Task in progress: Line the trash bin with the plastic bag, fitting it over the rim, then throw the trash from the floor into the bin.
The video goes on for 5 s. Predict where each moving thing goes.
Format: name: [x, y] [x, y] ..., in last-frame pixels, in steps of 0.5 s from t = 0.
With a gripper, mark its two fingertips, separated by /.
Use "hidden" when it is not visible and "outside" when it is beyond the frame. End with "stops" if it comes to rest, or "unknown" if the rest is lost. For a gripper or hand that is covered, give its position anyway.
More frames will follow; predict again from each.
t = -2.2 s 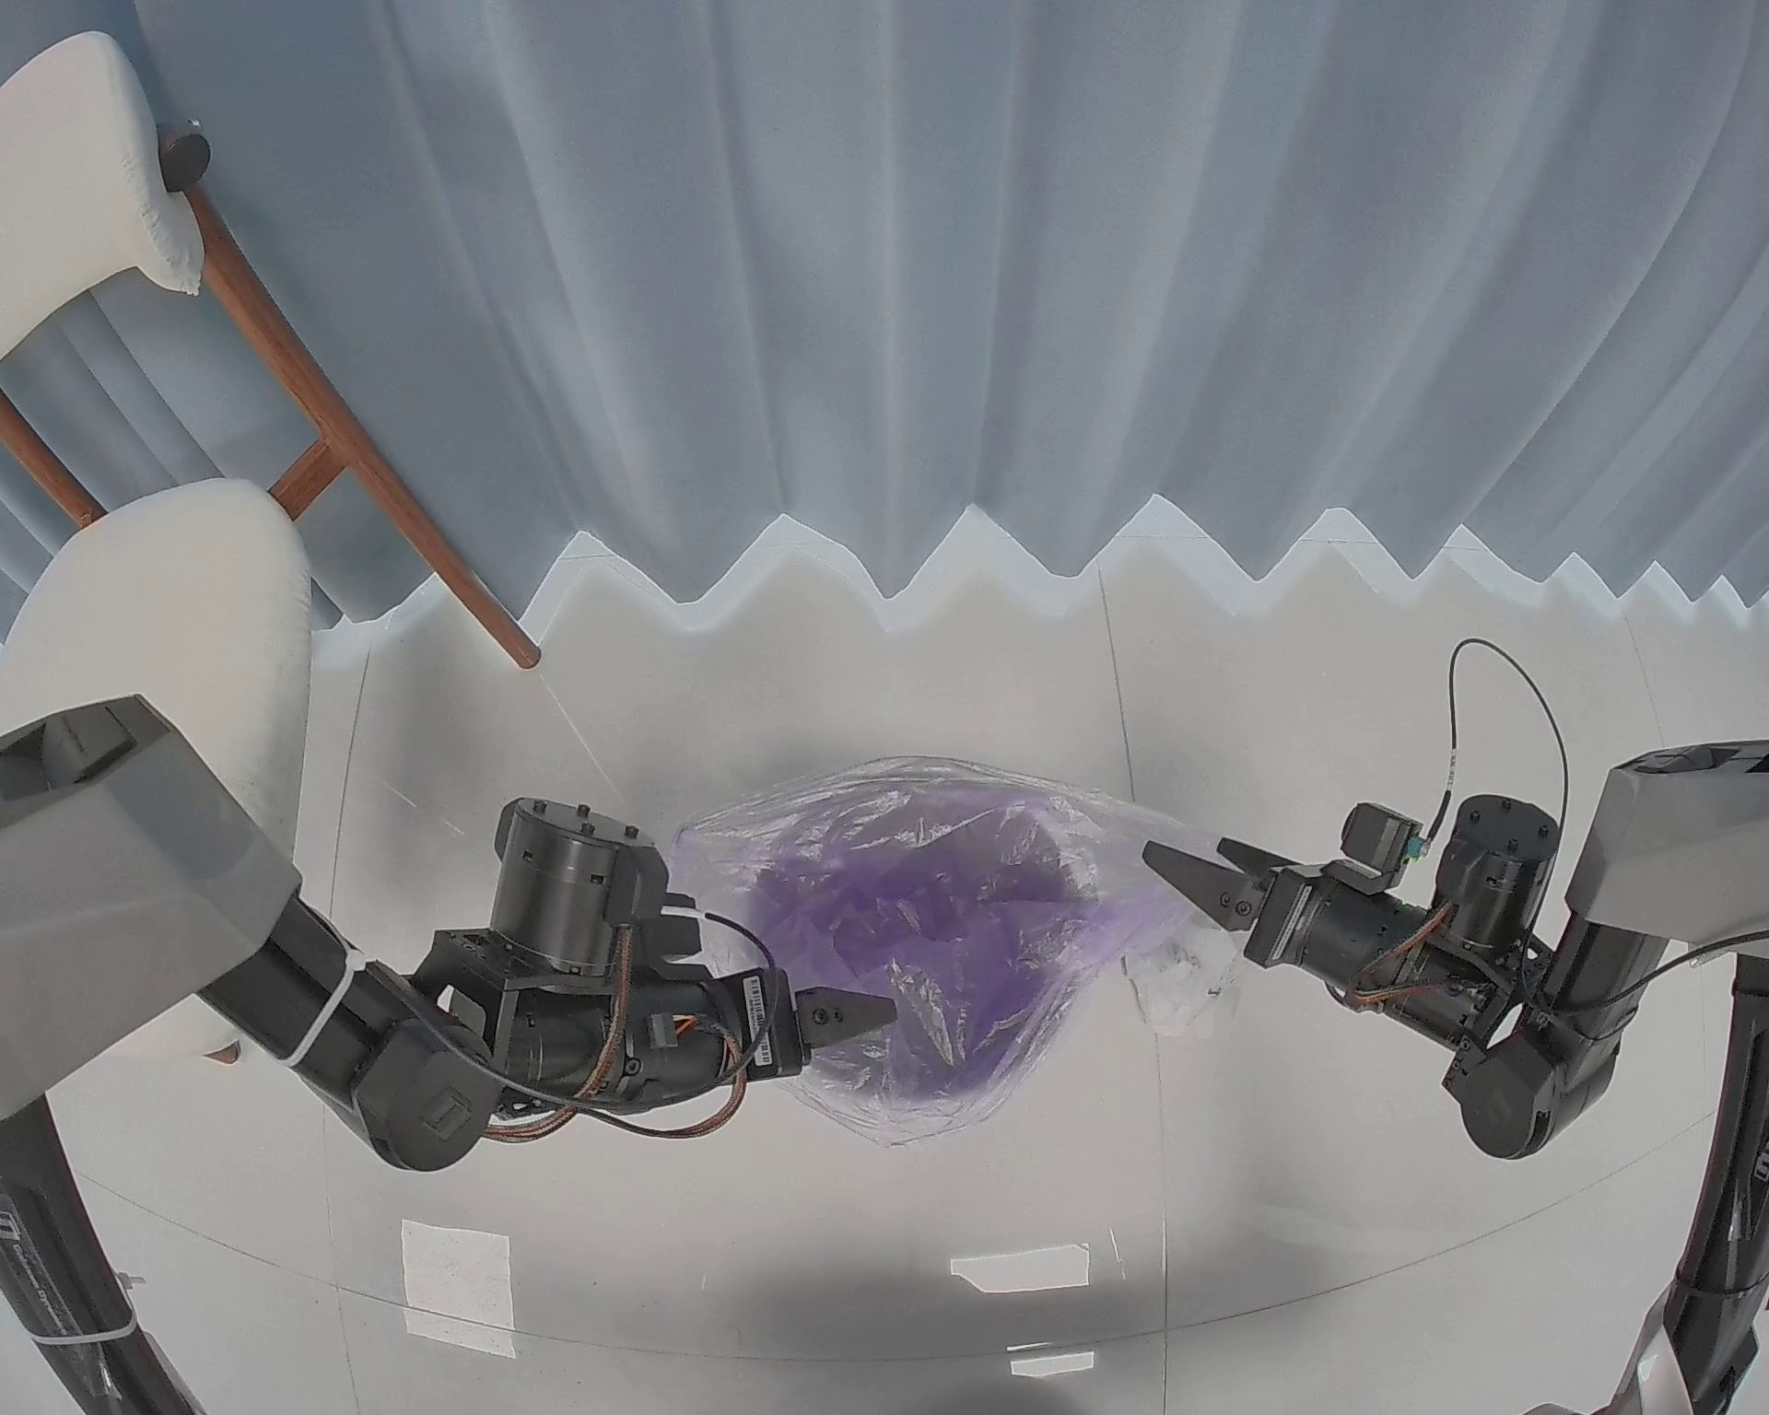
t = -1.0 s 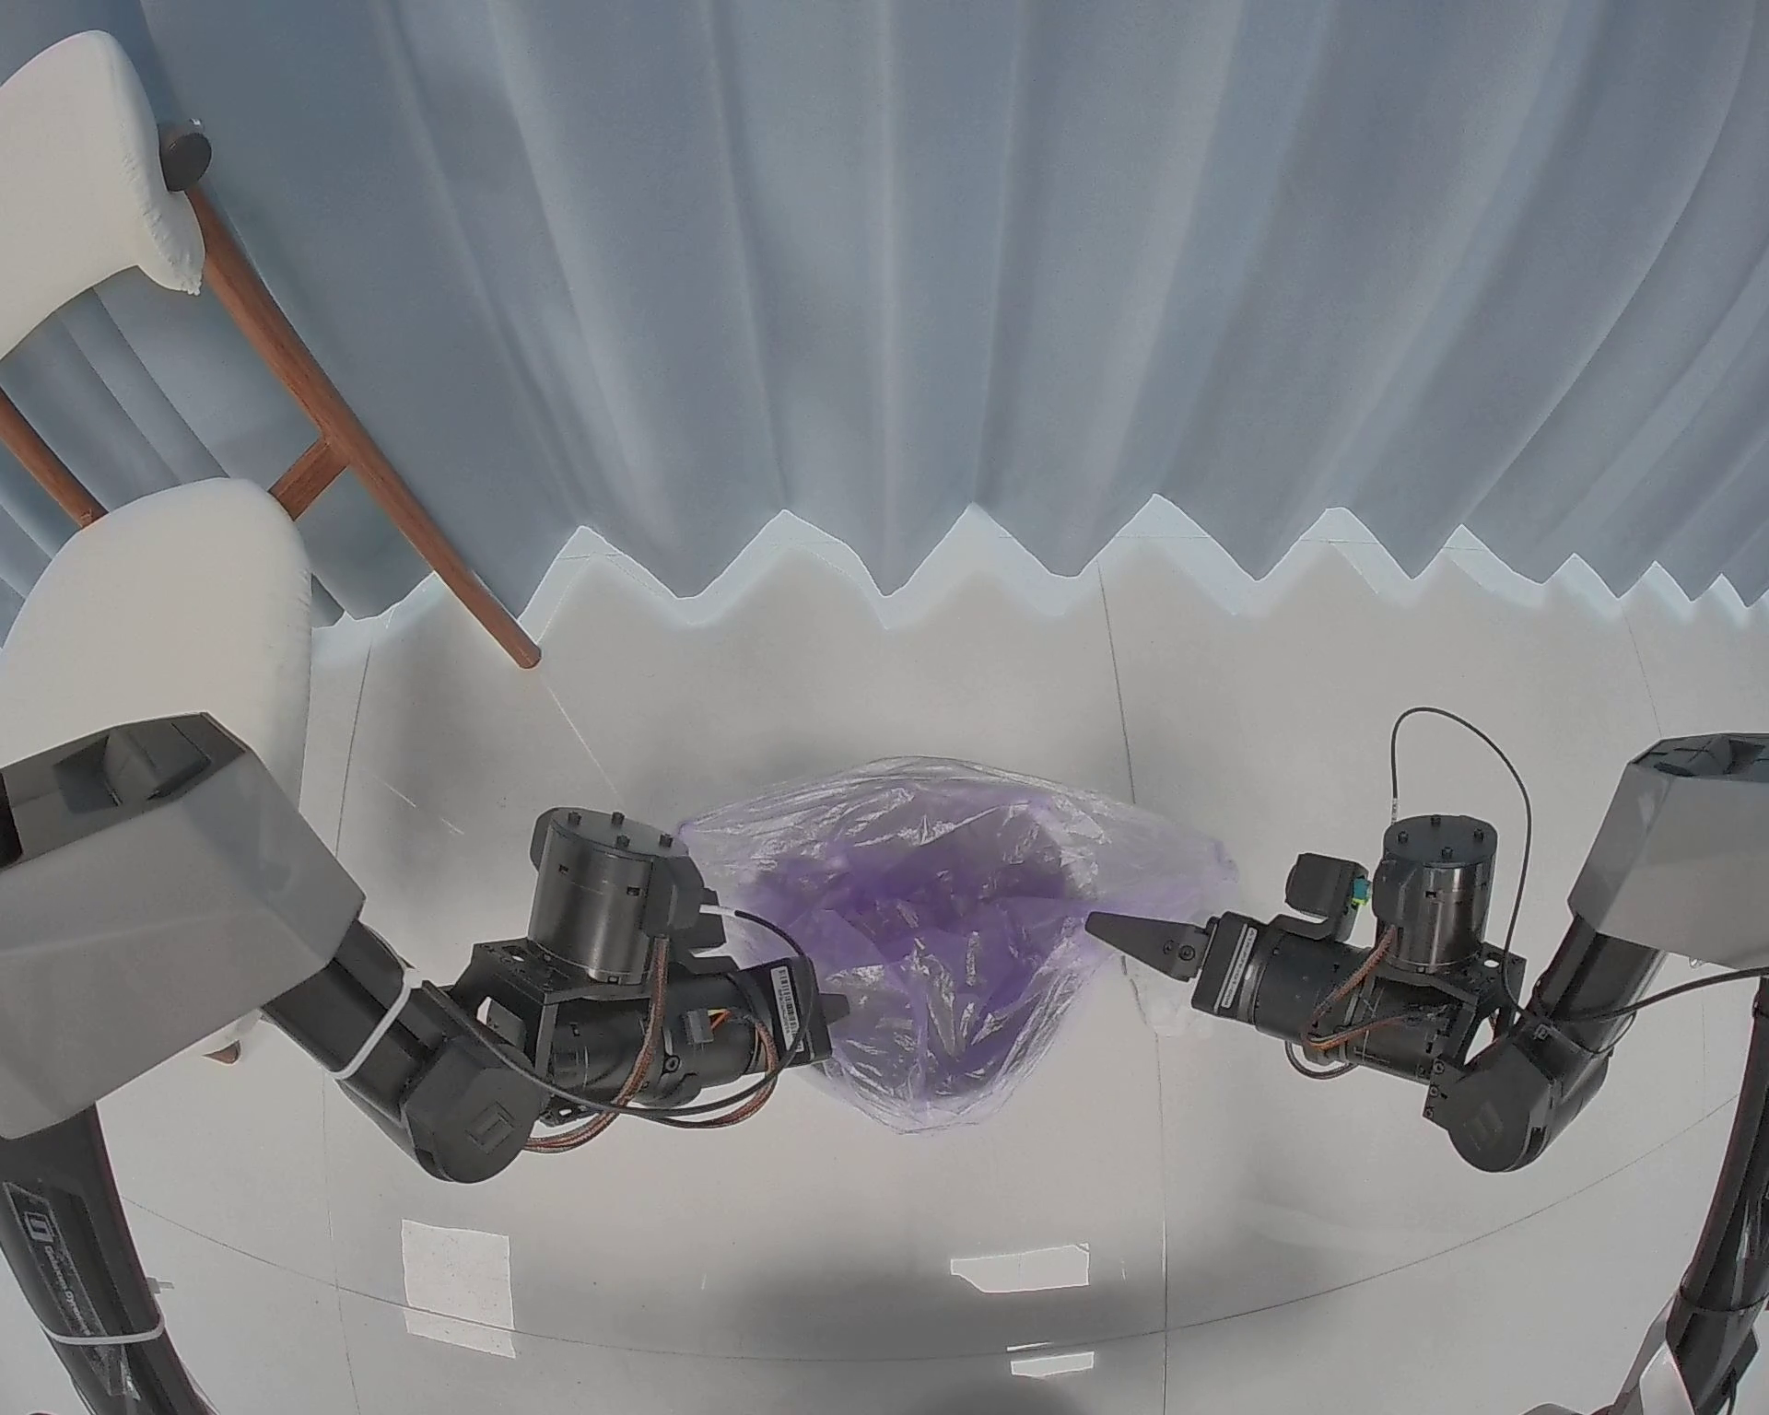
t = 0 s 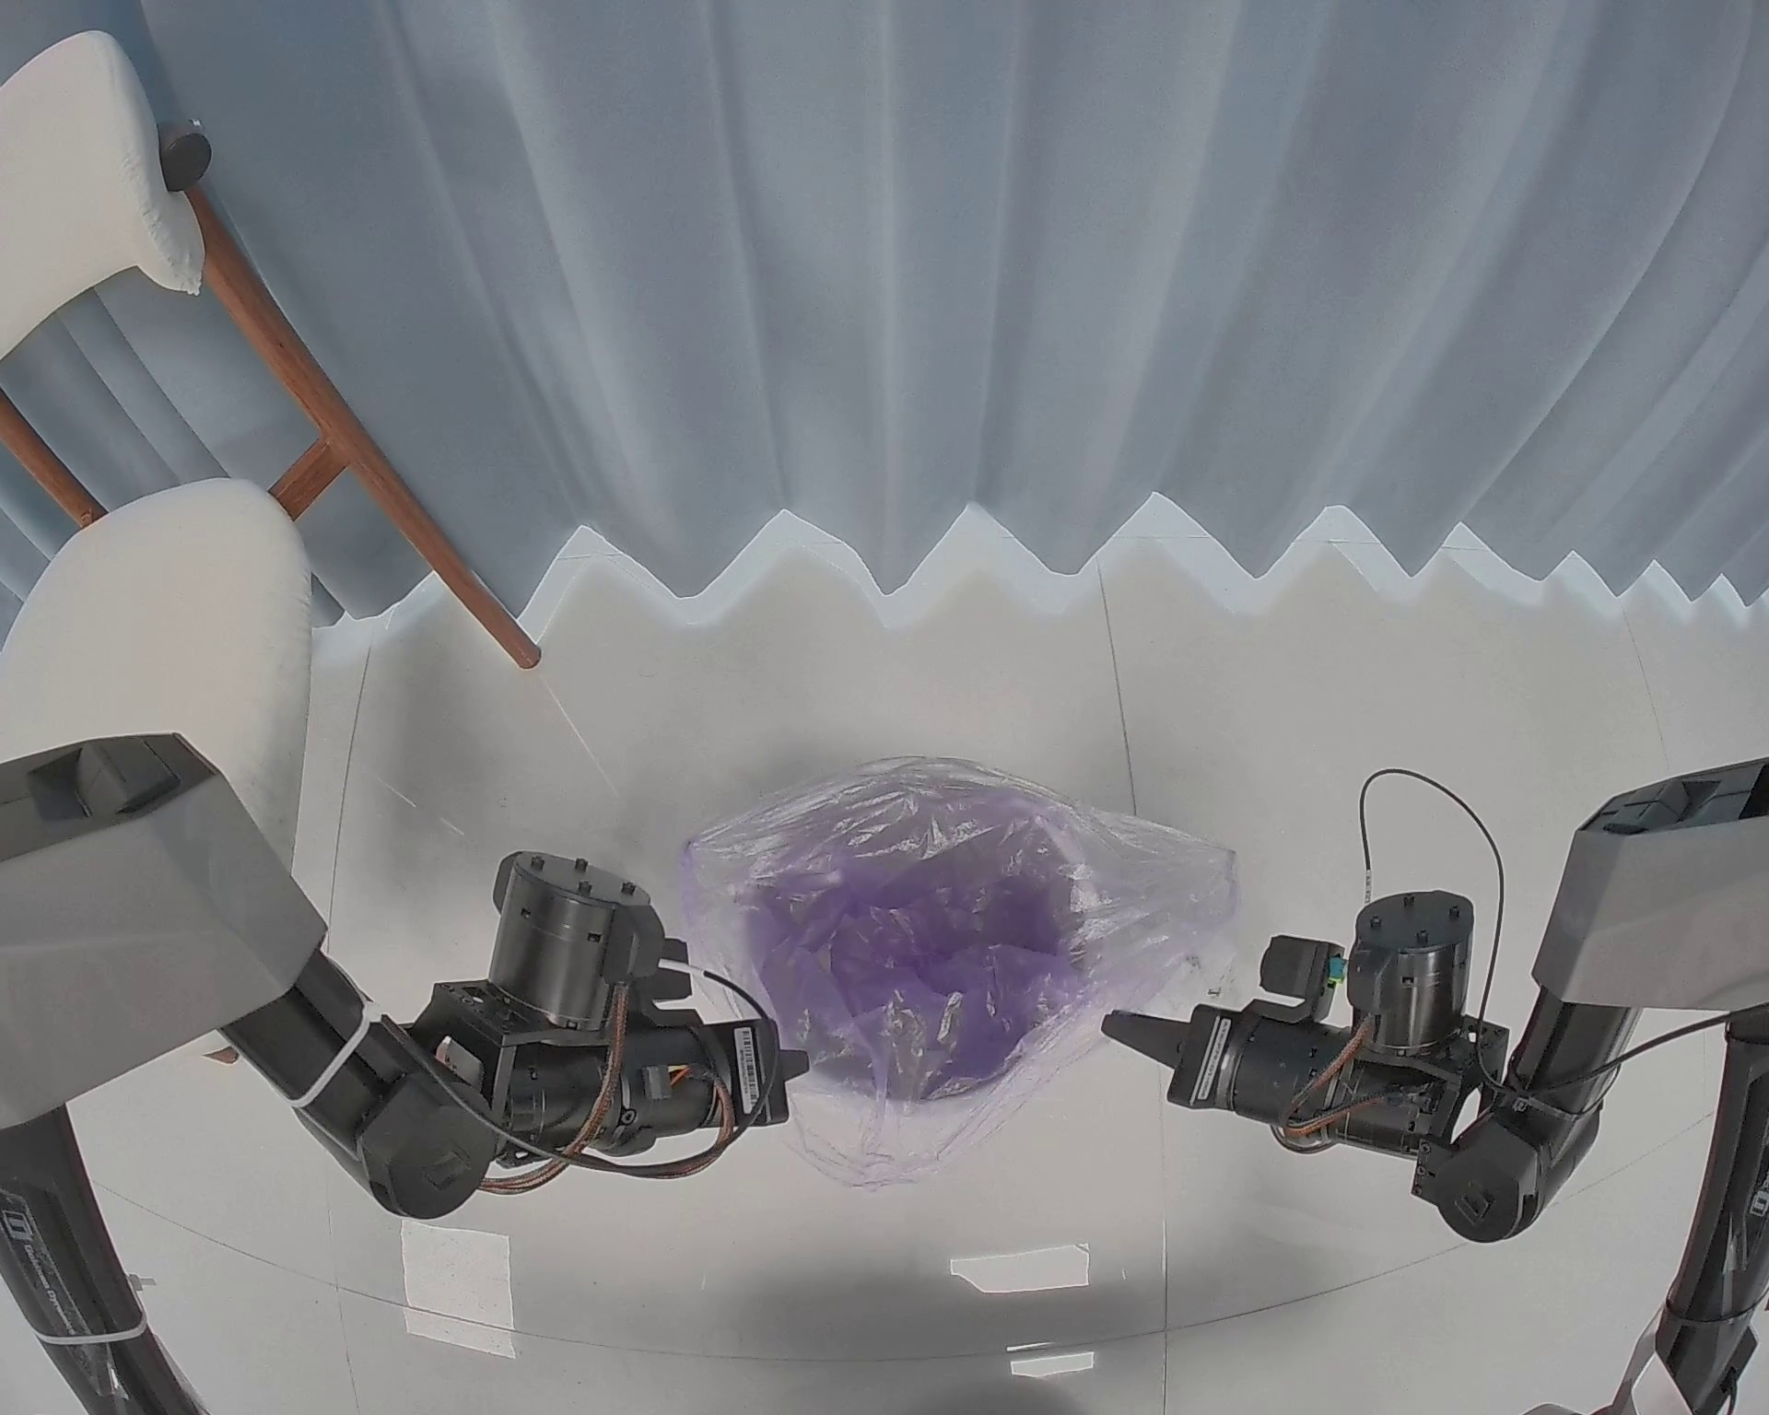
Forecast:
robot's left gripper: [797, 1062]/[803, 1061] [743, 1087]/[749, 1087] [729, 1093]/[735, 1093] [688, 1088]/[802, 1085] [640, 1092]/[770, 1105] [624, 1065]/[750, 1072] [630, 1068]/[749, 1070] [634, 1058]/[754, 1061] [637, 1024]/[769, 1053] [720, 847]/[823, 853] [753, 596]/[769, 508]
robot's right gripper: [1112, 1031]/[1117, 1031] [1097, 1089]/[1103, 1089] [1116, 1079]/[1121, 1079] [1082, 1084]/[1159, 1079] [1053, 1144]/[1150, 1119] [1063, 1092]/[1159, 1069] [1067, 1074]/[1163, 1053] [1071, 1051]/[1168, 1036] [1080, 1029]/[1176, 1017] stops

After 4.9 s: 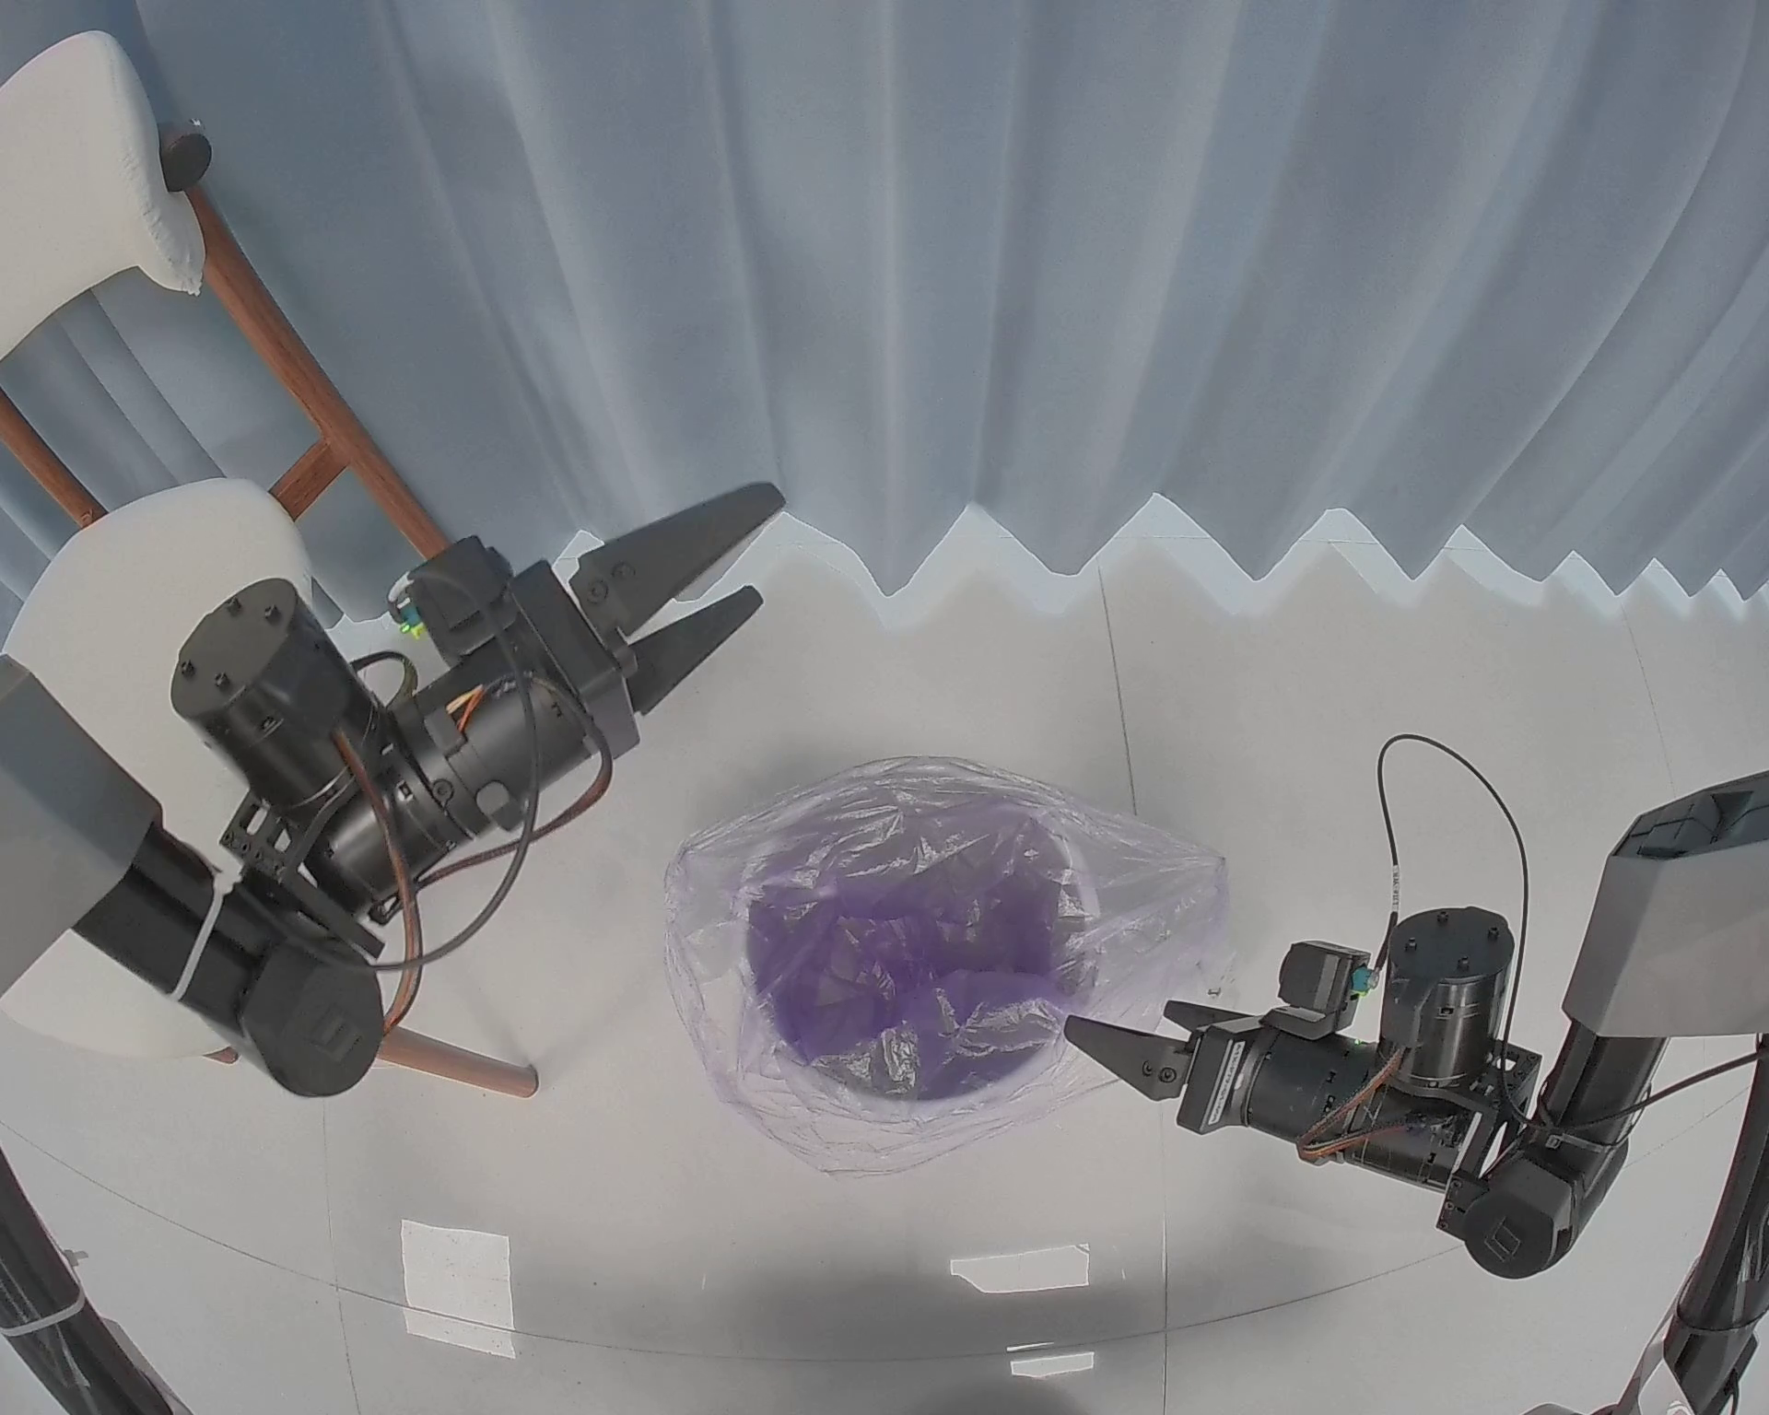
robot's left gripper: [750, 594]/[767, 500] [724, 734]/[800, 721] [702, 816]/[798, 822] [716, 828]/[809, 820] [738, 824]/[780, 820] [733, 771]/[738, 770] [746, 799]/[750, 798] [743, 814]/[760, 809] [697, 791]/[779, 759] [694, 814]/[777, 781] [700, 839]/[783, 807]

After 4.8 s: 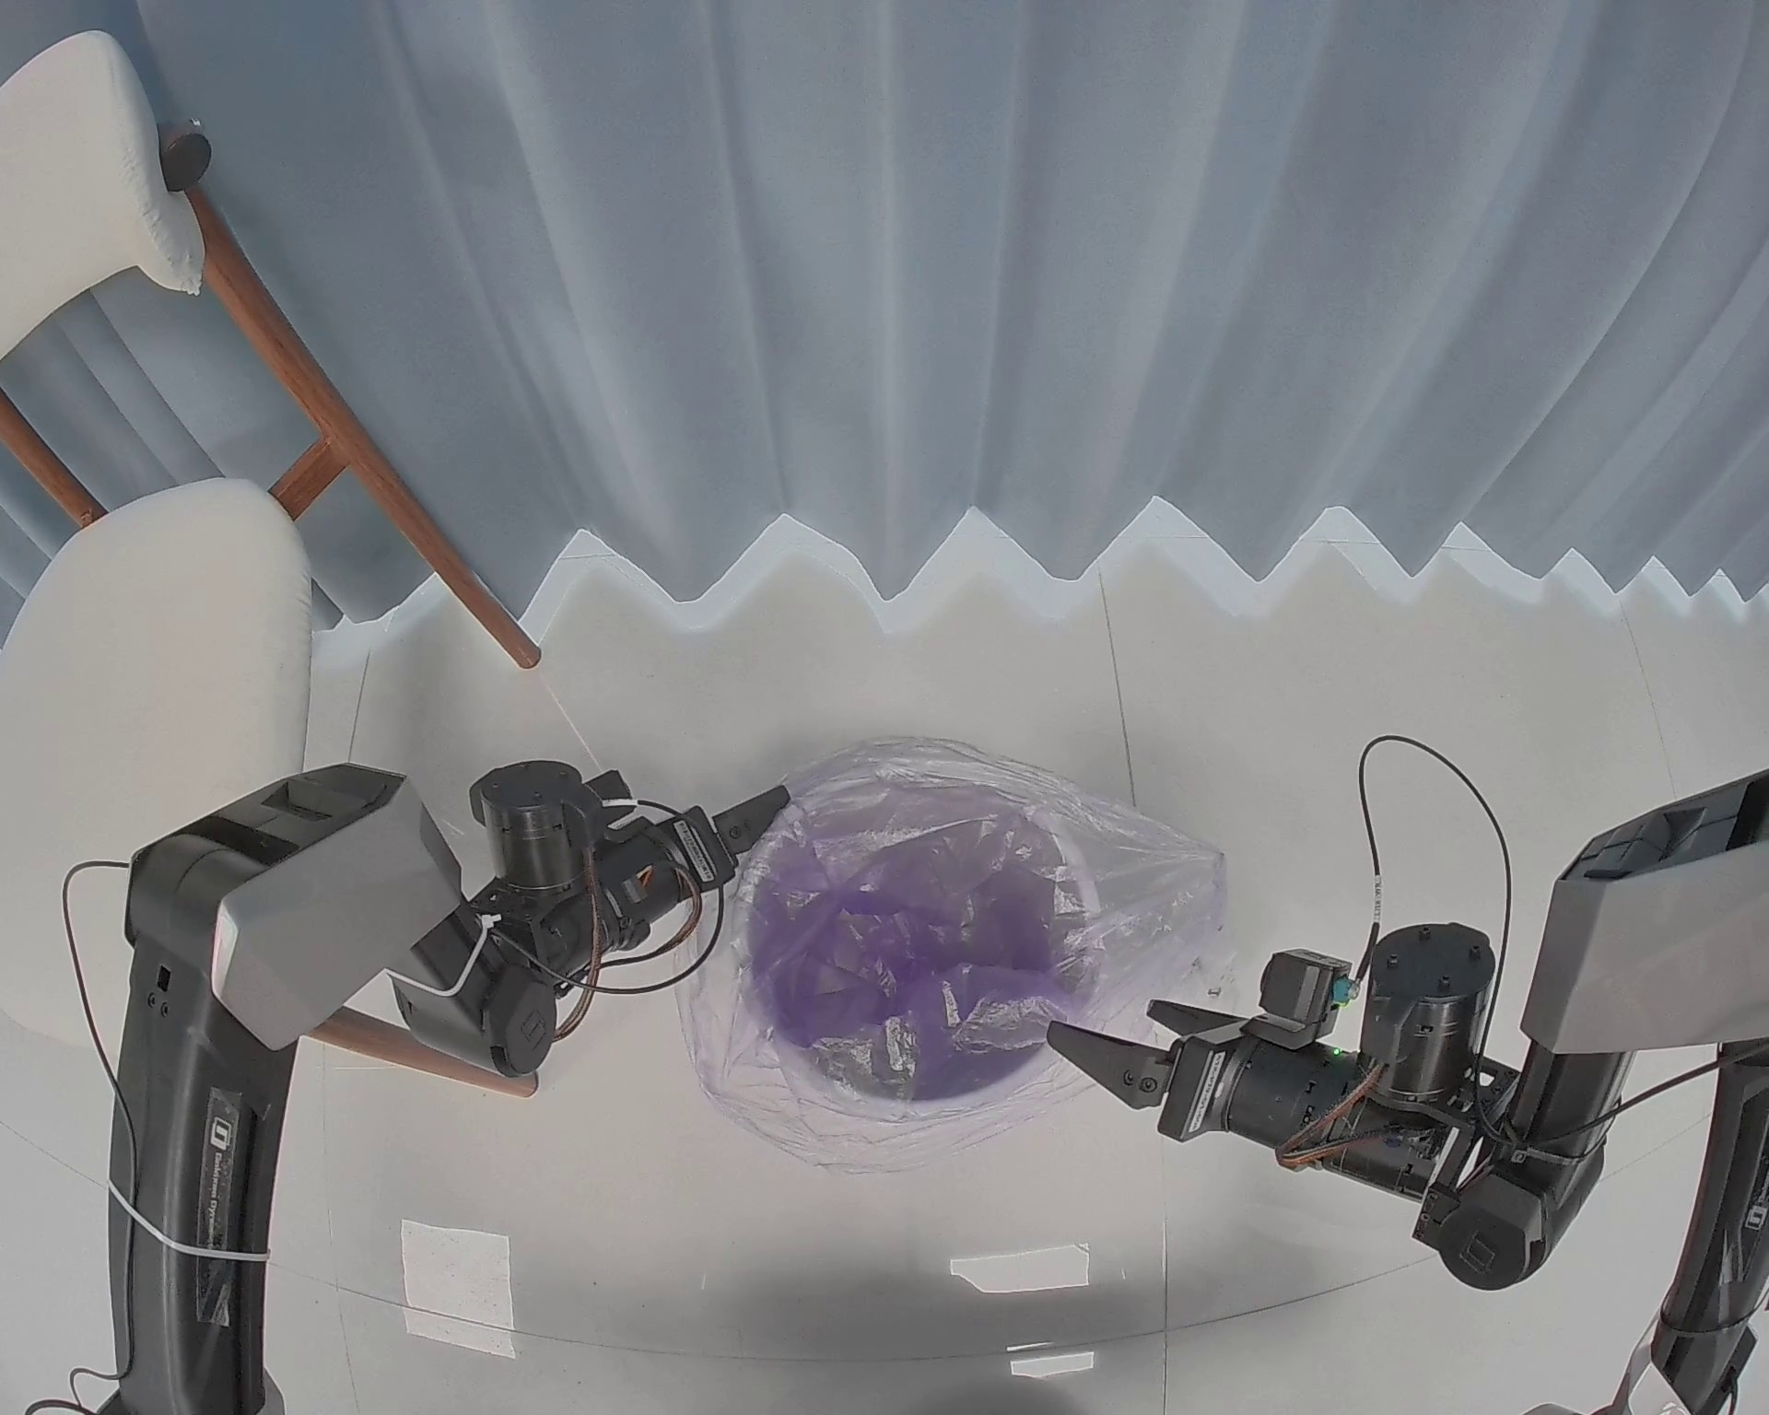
robot's left gripper: [698, 826]/[781, 795] [695, 811]/[775, 774] [704, 709]/[782, 661] [721, 731]/[804, 692] [707, 747]/[788, 708] [710, 764]/[790, 726] [716, 782]/[784, 751] [751, 789]/[755, 787] [748, 793]/[752, 792] [714, 830]/[792, 793] [722, 752]/[792, 706]
robot's right gripper: [1060, 1038]/[1157, 1019] [1060, 1041]/[1158, 1021] [1160, 863]/[1248, 868] [1206, 820]/[1287, 830] [1159, 861]/[1239, 863] [1179, 867]/[1183, 867] [1179, 865]/[1183, 865] [1177, 862]/[1182, 862] [1178, 872]/[1183, 872] [1141, 884]/[1221, 895] [1169, 790]/[1232, 832]

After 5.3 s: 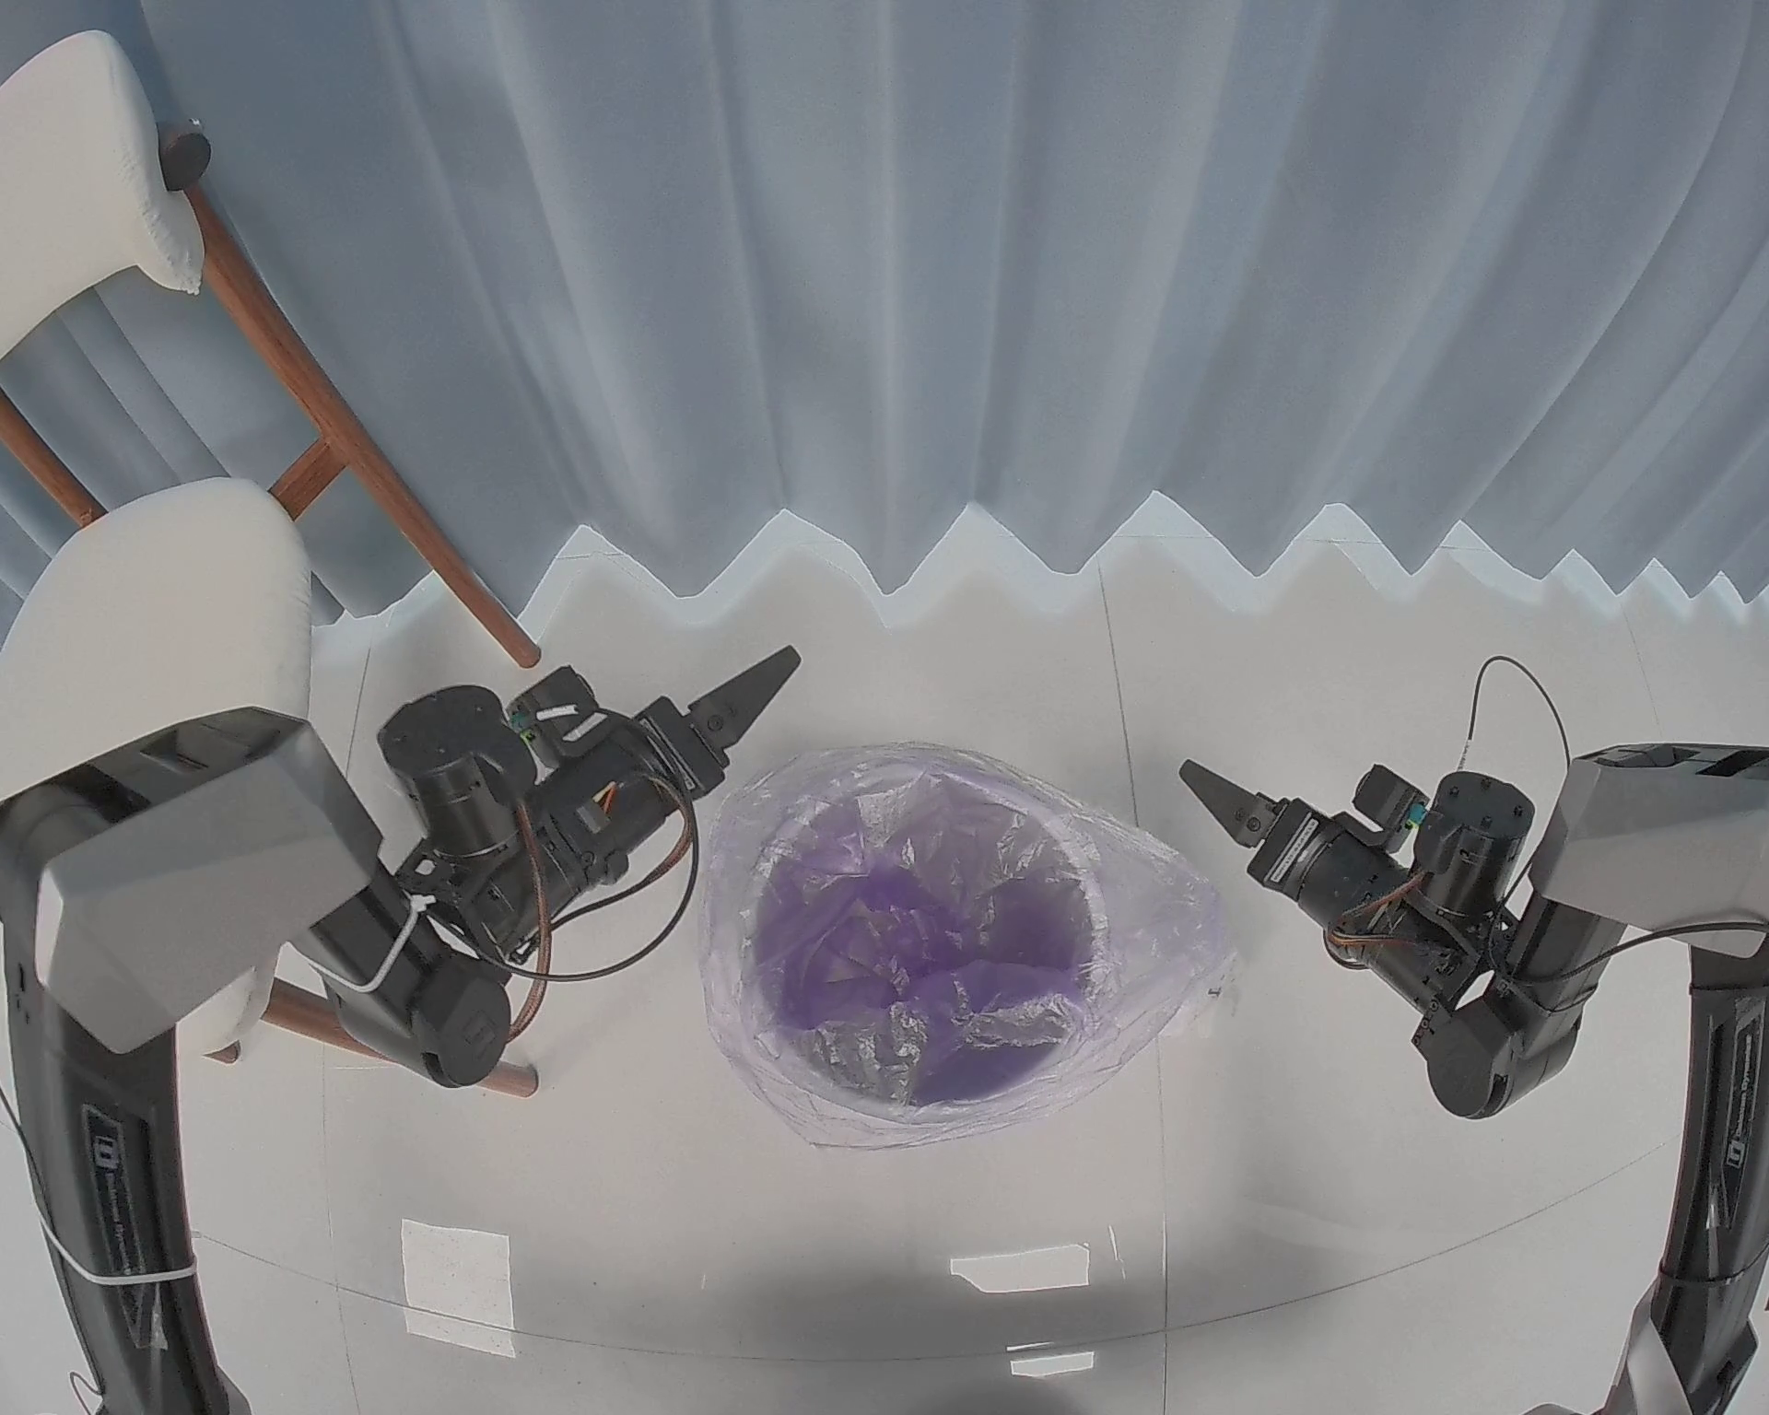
purple plastic bag: [943, 942] [943, 942] [941, 861] [940, 779] [939, 715] [937, 677] [937, 677] [940, 688] [943, 699] [940, 695] [949, 707]
crumpled white tissue: [1180, 973] [1180, 973] [1177, 910] [1174, 847] [1170, 796] [1166, 760] stops
robot's left gripper: [713, 702]/[788, 655] [629, 538]/[741, 529] [631, 478]/[736, 454] [638, 490]/[743, 467] [653, 483]/[765, 467] [675, 504]/[788, 492] [686, 519]/[802, 512] [690, 529]/[806, 524] [699, 538]/[817, 533] [707, 542]/[825, 538] [711, 538]/[832, 538]
robot's right gripper: [1191, 775]/[1259, 808] [1232, 804]/[1313, 810] [1239, 773]/[1321, 781] [1234, 788]/[1316, 795] [1210, 798]/[1295, 809] [1091, 777]/[1171, 802] [1038, 740]/[1115, 770] [1080, 781]/[1084, 783] [1058, 844]/[1063, 844] [1045, 832]/[1050, 833] [1088, 887]/[1092, 888]

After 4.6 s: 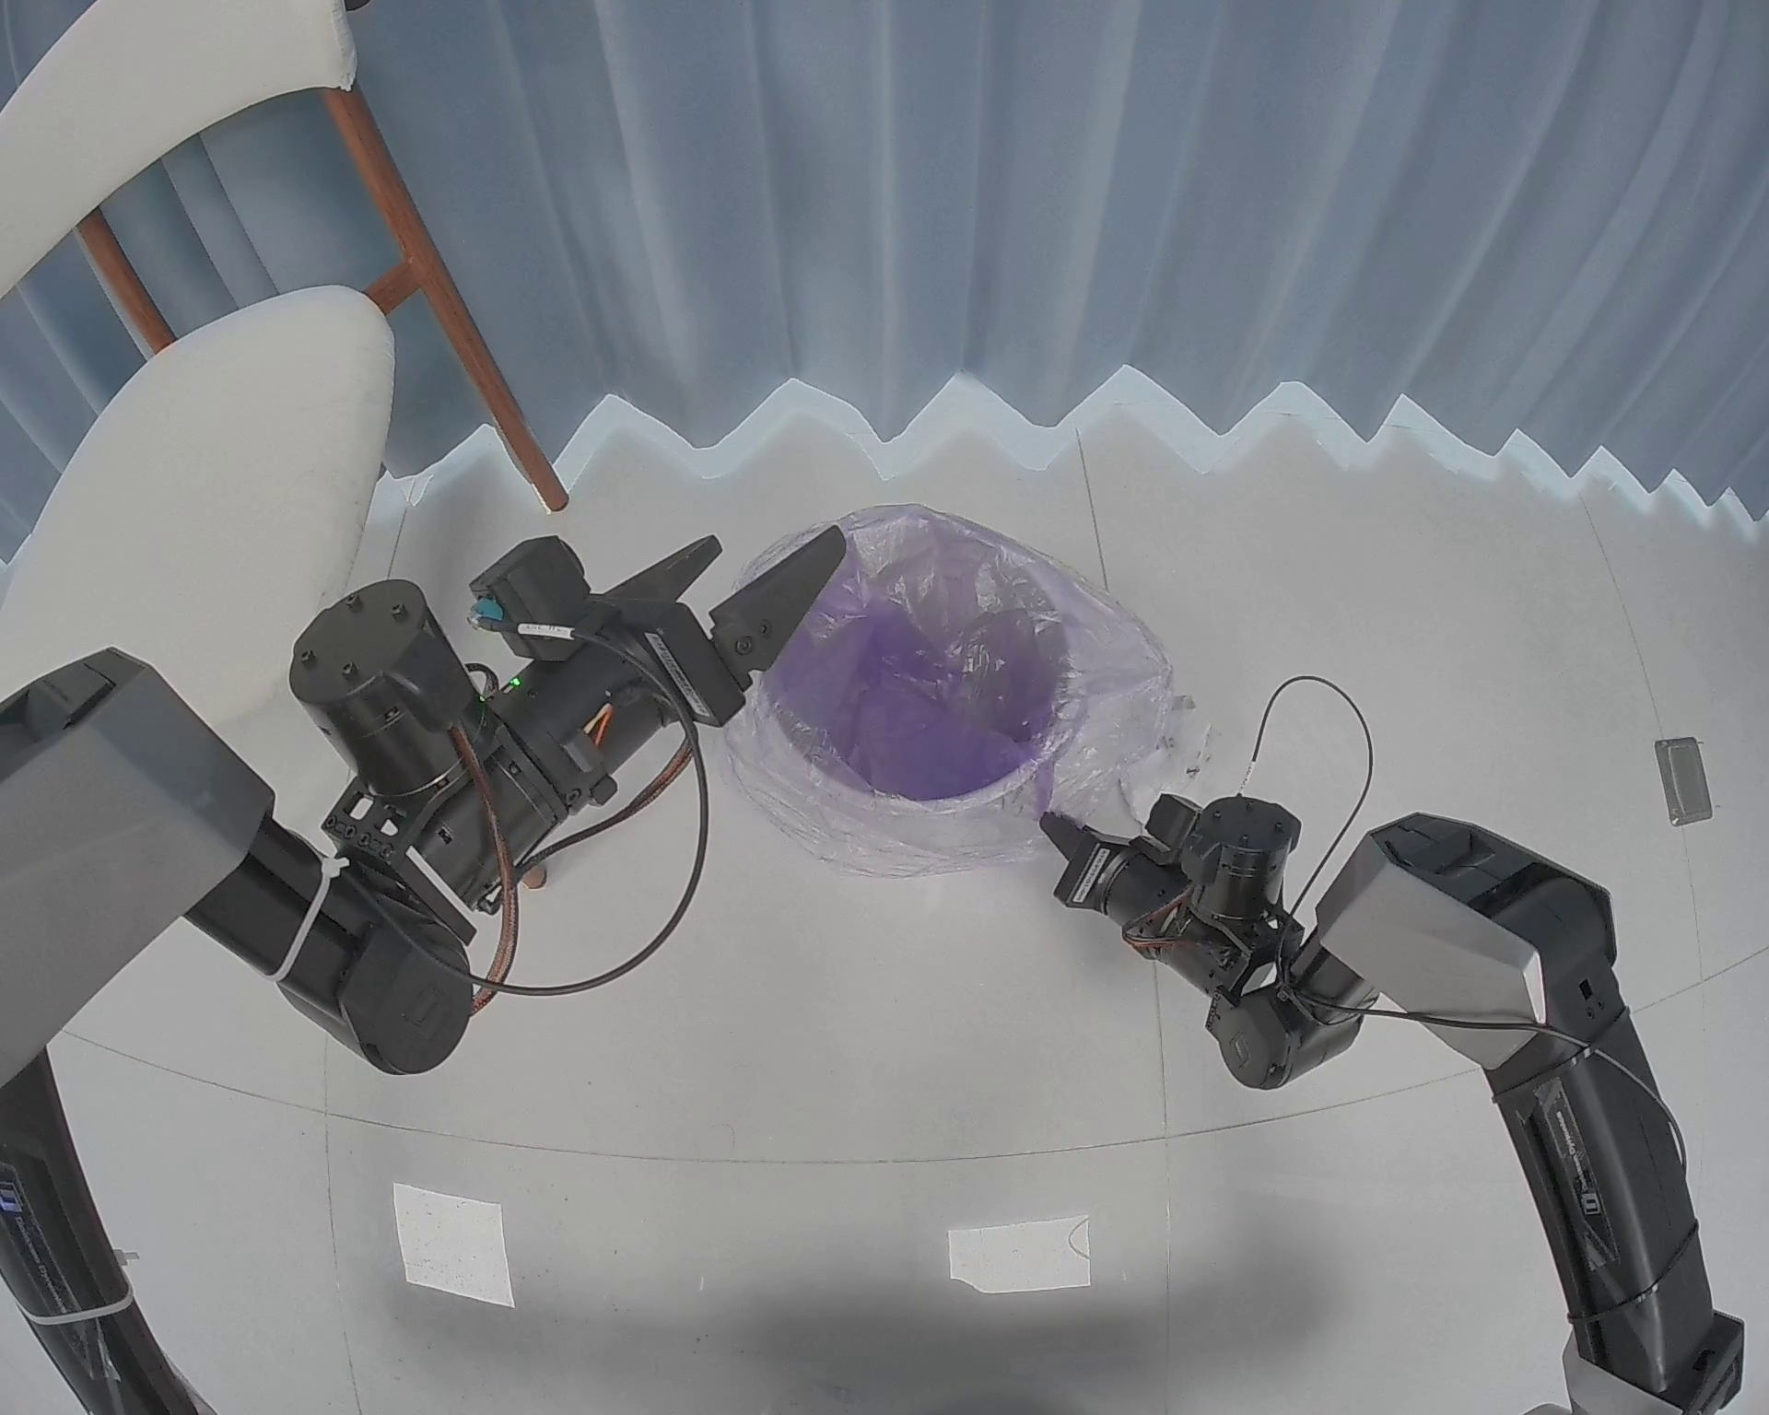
purple plastic bag: [940, 694] [951, 710] [950, 705] [949, 700] [948, 696] [948, 696] [948, 696] [948, 696] [949, 726] [951, 776] [954, 826]
crumpled white tissue: [1166, 760] [1166, 760] [1166, 760] [1166, 760] [1166, 760] [1166, 760] [1166, 755] [1186, 732] [1202, 742] [1206, 781] [1211, 821]
robot's left gripper: [711, 543]/[829, 540] [712, 536]/[834, 539] [730, 540]/[855, 548] [735, 550]/[860, 559] [738, 550]/[863, 559] [724, 536]/[849, 542] [727, 539]/[853, 545] [730, 540]/[856, 547] [736, 542]/[864, 551] [693, 525]/[815, 530] [710, 509]/[839, 512]
robot's right gripper: [1049, 824]/[1054, 825] [1102, 902]/[1107, 903] [1105, 818]/[1122, 823] [1138, 785]/[1206, 816] [1228, 766]/[1305, 786] [1208, 725]/[1290, 726] [1170, 821]/[1233, 813] [1227, 714]/[1232, 714] [1285, 738]/[1290, 738] [1325, 879]/[1345, 877] [1263, 834]/[1350, 829]

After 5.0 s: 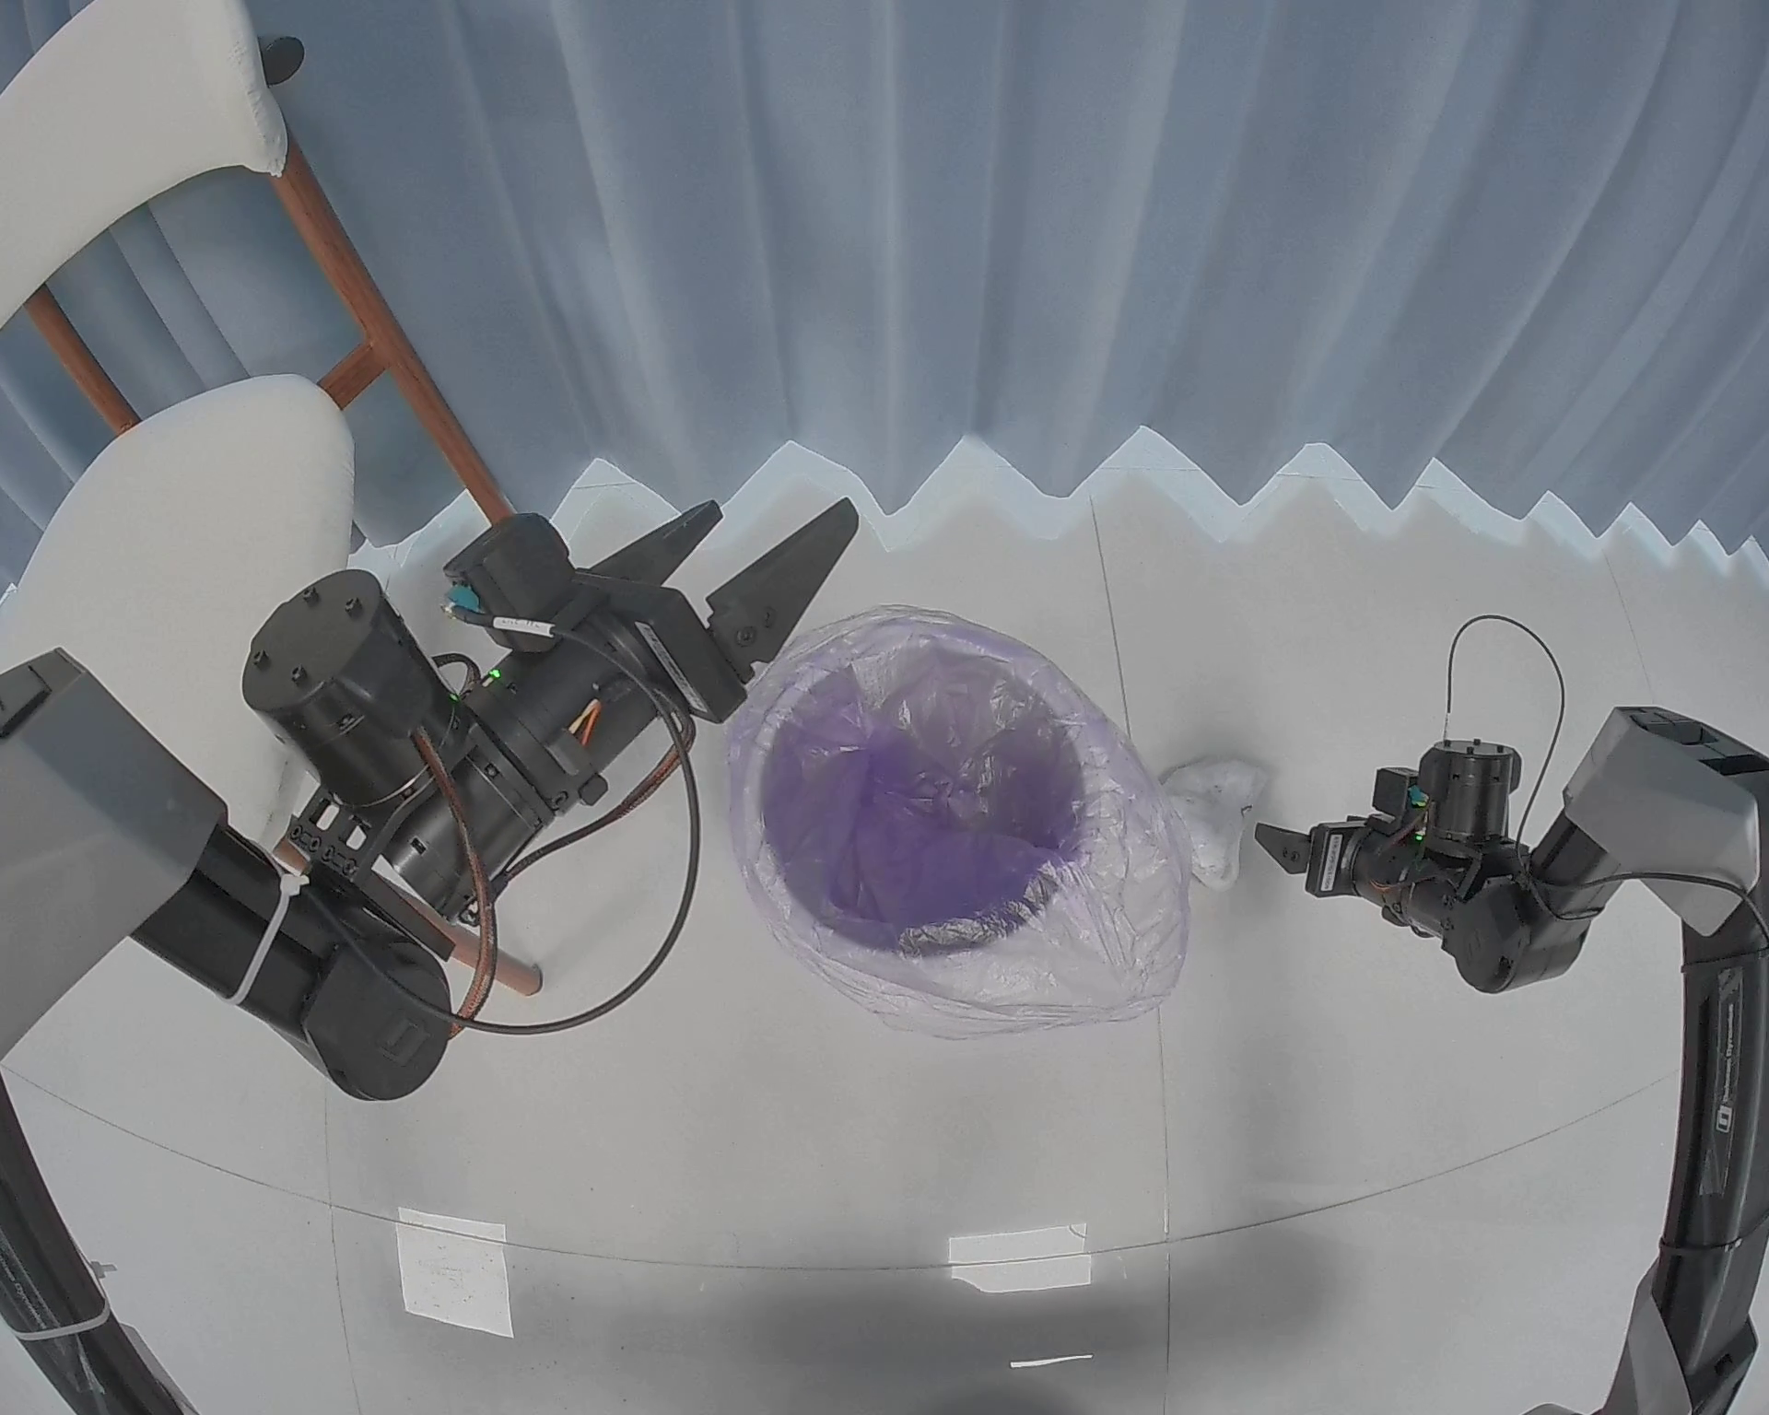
crumpled white tissue: [1211, 821] [1211, 831] [1220, 843] [1268, 834] [1269, 796] [1140, 768] [1012, 737] [962, 754] [943, 782] [929, 804] [929, 804]
robot's left gripper: [710, 509]/[839, 512] [718, 508]/[850, 511] [718, 511]/[850, 514] [722, 513]/[854, 517] [726, 484]/[860, 485] [727, 487]/[861, 489] [717, 474]/[851, 474] [716, 463]/[851, 461] [703, 441]/[837, 436] [663, 375]/[801, 363] [324, 272]/[438, 201]
robot's right gripper: [1263, 834]/[1350, 829] [1210, 822]/[1294, 818] [1221, 823]/[1227, 823] [1288, 824]/[1295, 824] [1379, 774]/[1385, 776] [1247, 726]/[1254, 727] [1048, 714]/[1056, 714] [998, 738]/[1006, 737] [954, 718]/[1055, 710] [1132, 673]/[1229, 671] [1542, 725]/[1610, 708]

